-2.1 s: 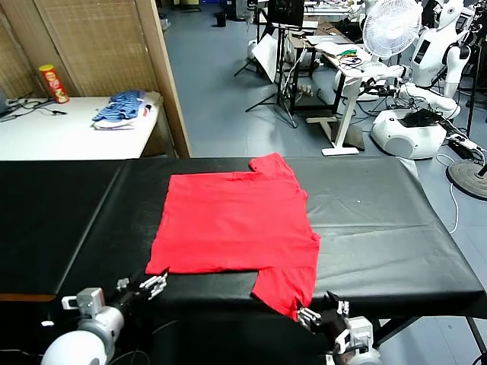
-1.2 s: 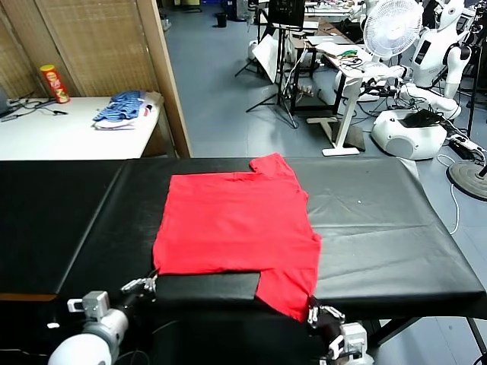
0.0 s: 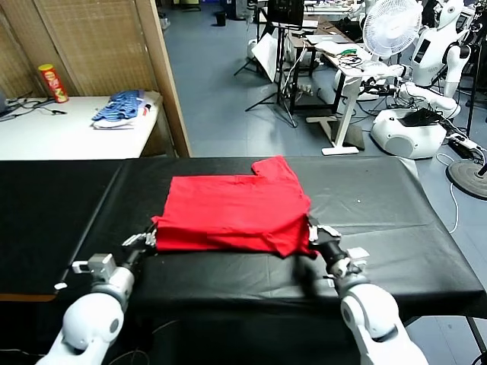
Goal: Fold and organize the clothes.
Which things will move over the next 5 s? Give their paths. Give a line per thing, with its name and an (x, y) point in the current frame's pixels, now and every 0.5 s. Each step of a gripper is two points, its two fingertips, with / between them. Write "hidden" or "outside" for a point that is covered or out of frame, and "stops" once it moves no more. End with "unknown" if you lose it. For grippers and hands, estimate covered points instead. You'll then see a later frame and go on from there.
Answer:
red T-shirt: (240, 209) (237, 207) (237, 207) (236, 208) (236, 210) (240, 221) (240, 239) (238, 243) stops
robot's left gripper: (158, 223)/(160, 223) (156, 220)/(159, 220) (150, 223)/(160, 223) (148, 239)/(174, 237) (158, 241)/(160, 241) (158, 251)/(161, 251) (155, 282)/(158, 282) (132, 278)/(164, 279) (142, 213)/(170, 212) (158, 200)/(182, 198) (166, 203)/(183, 202)
robot's right gripper: (301, 213)/(299, 214) (298, 213)/(296, 213) (315, 223)/(292, 228) (307, 241)/(292, 244) (308, 241)/(306, 242) (317, 265)/(314, 266) (323, 281)/(313, 285) (350, 239)/(319, 245) (330, 183)/(304, 187) (310, 181)/(287, 184) (294, 189)/(280, 191)

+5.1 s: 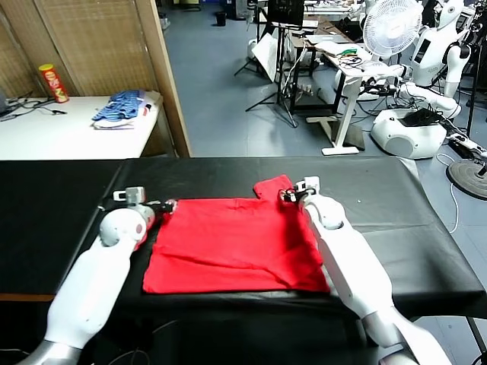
red T-shirt: (238, 243) (239, 239) (237, 236) (236, 242) (237, 246) (237, 246) (237, 246) (237, 246) (236, 245) (234, 246) (232, 251)
robot's left gripper: (169, 204)/(180, 203) (172, 197)/(174, 197) (165, 185)/(168, 185) (158, 212)/(160, 212) (157, 227)/(159, 227) (161, 227)/(163, 228) (161, 228)/(163, 229) (162, 228)/(164, 228) (158, 216)/(160, 217) (150, 215)/(152, 215) (148, 230)/(150, 230)
robot's right gripper: (291, 191)/(282, 192) (290, 179)/(287, 179) (303, 184)/(300, 184) (309, 209)/(306, 210) (310, 219)/(305, 221) (314, 219)/(292, 224) (306, 217)/(296, 219) (301, 213)/(299, 213) (308, 207)/(305, 208) (320, 228)/(318, 228) (317, 253)/(315, 254)

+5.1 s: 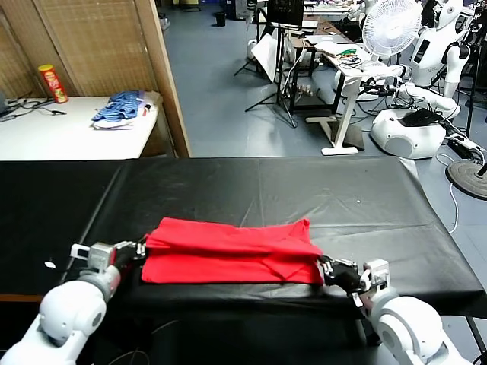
red T-shirt: (231, 252) (229, 253) (229, 253) (229, 252) (228, 249) (225, 247) (224, 247) (226, 247) (196, 243) (181, 239) (194, 239)
robot's left gripper: (148, 235)/(151, 236) (146, 246)/(151, 248) (139, 231)/(167, 231) (155, 231)/(176, 228) (157, 220)/(160, 220) (147, 218)/(163, 217) (139, 231)/(164, 226) (150, 246)/(164, 242) (145, 233)/(148, 233) (98, 222)/(102, 222) (187, 220)/(190, 220)
robot's right gripper: (316, 255)/(314, 255) (320, 253)/(305, 258) (332, 219)/(305, 224) (309, 219)/(285, 224) (298, 217)/(295, 218) (308, 216)/(286, 220) (315, 215)/(288, 219) (316, 213)/(289, 218) (321, 210)/(293, 214) (324, 210)/(296, 214) (334, 215)/(306, 219)

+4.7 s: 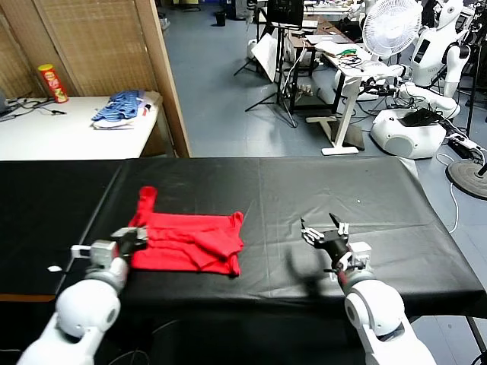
red T-shirt: (186, 239) (200, 240) (202, 240) (203, 241) (205, 242) (202, 242) (202, 242) (196, 240) (161, 233) (127, 226) (106, 222)
robot's left gripper: (130, 221)/(134, 221) (205, 226)/(208, 227) (216, 227)/(219, 227) (223, 229)/(235, 227) (190, 222)/(215, 218) (163, 224)/(189, 220) (159, 233)/(182, 225) (164, 241)/(178, 226) (170, 235)/(173, 231) (138, 228)/(141, 228) (70, 197)/(74, 198)
robot's right gripper: (329, 212)/(300, 216) (334, 215)/(305, 219) (329, 216)/(301, 220) (318, 216)/(291, 221) (263, 212)/(237, 222) (260, 212)/(238, 227) (272, 204)/(246, 215) (275, 199)/(247, 209) (280, 200)/(252, 209) (298, 209)/(269, 218) (300, 209)/(271, 217)

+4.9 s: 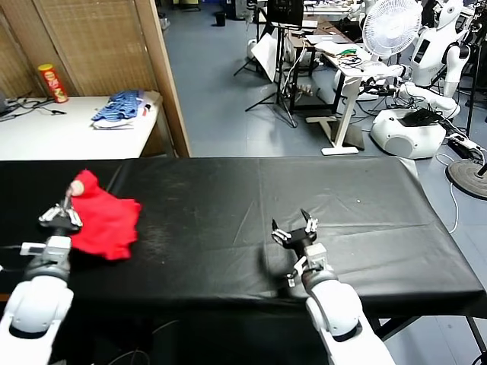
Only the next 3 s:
red T-shirt: (100, 221) (132, 230) (158, 238) (167, 238) (195, 237) (198, 236) (200, 236)
robot's left gripper: (82, 207)/(86, 207) (136, 209)/(140, 210) (200, 215)/(226, 223) (171, 189)/(205, 194) (162, 196)/(195, 201) (153, 223)/(184, 225) (141, 260)/(173, 261)
robot's right gripper: (300, 209)/(271, 217) (298, 213)/(270, 221) (263, 229)/(237, 237) (209, 242)/(189, 245) (235, 228)/(233, 229) (298, 221)/(271, 233) (336, 264)/(303, 269)

